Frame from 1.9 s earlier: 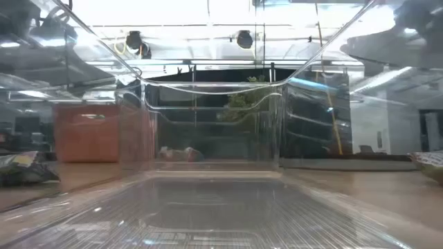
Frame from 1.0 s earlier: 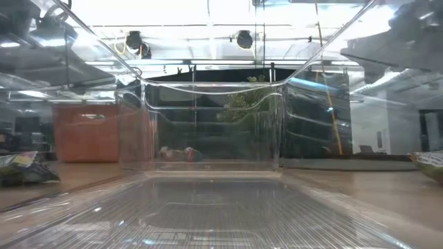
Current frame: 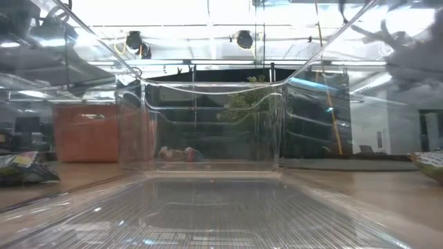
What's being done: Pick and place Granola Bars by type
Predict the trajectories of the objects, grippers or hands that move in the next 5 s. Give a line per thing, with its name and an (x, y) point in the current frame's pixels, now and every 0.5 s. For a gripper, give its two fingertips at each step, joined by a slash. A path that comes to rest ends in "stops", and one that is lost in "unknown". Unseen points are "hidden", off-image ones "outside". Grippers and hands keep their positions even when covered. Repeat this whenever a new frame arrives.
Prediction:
blue and orange granola bar: hidden hidden hidden hidden hidden (428, 135) (400, 66) hidden hidden (243, 11) (237, 58)
robot's right gripper: outside outside outside outside outside outside (347, 34)/(346, 37) outside outside outside (148, 11)/(149, 13)

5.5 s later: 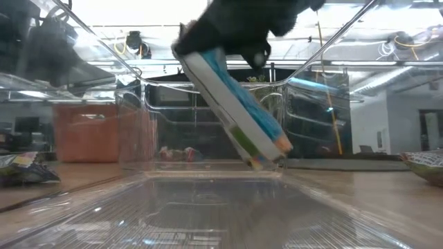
blue and orange granola bar: (232, 104) (237, 113) (237, 113) (219, 137) (201, 162) stops
robot's right gripper: (180, 59)/(180, 60) (183, 69)/(184, 71) (184, 70)/(185, 72) (173, 35)/(174, 50) outside outside outside outside outside outside outside

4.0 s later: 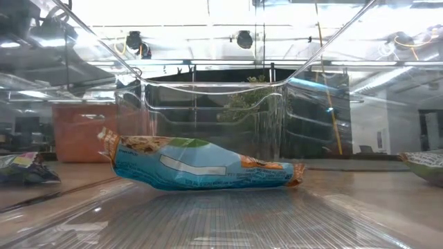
robot's right gripper: outside outside outside outside outside outside outside outside (353, 73)/(353, 74) (344, 40)/(343, 40) (358, 35)/(357, 36)

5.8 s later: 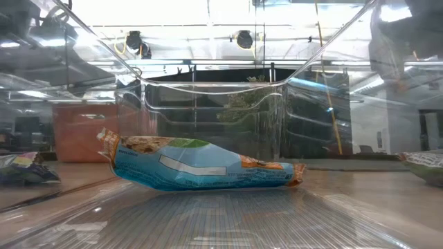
Quaker Chewy granola bar: (387, 46) (395, 34) (397, 25) (385, 14) (378, 18) (373, 29) (370, 35) (377, 31) (389, 24) hidden hidden
robot's right gripper: (370, 34)/(369, 35) (379, 12)/(378, 13) outside outside outside outside outside outside outside outside outside

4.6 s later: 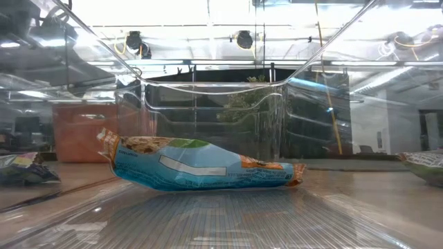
Quaker Chewy granola bar: hidden hidden (312, 3) (287, 15) (262, 27) (252, 33) (251, 37) (255, 39) (260, 40) (121, 183) hidden
clear plastic bin: (215, 142) (215, 142) (215, 142) (215, 142) (215, 142) (215, 142) (215, 142) (215, 142) (215, 142) (215, 142) (294, 97)
robot's right gripper: outside outside outside outside outside outside outside outside outside outside outside/(404, 67)

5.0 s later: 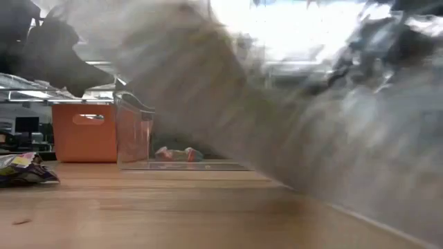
blue and orange granola bar: hidden (325, 164) (325, 164) (325, 164) (314, 164) (286, 163) (280, 163) stops
Quaker Chewy granola bar: hidden (419, 170) (419, 170) (419, 170) (414, 173) (402, 180) stops
clear plastic bin: (294, 97) (343, 131) (343, 131) (343, 131) (331, 133) (303, 137) (298, 138) stops
robot's right gripper: outside/(404, 67) outside outside outside outside outside outside outside outside outside outside

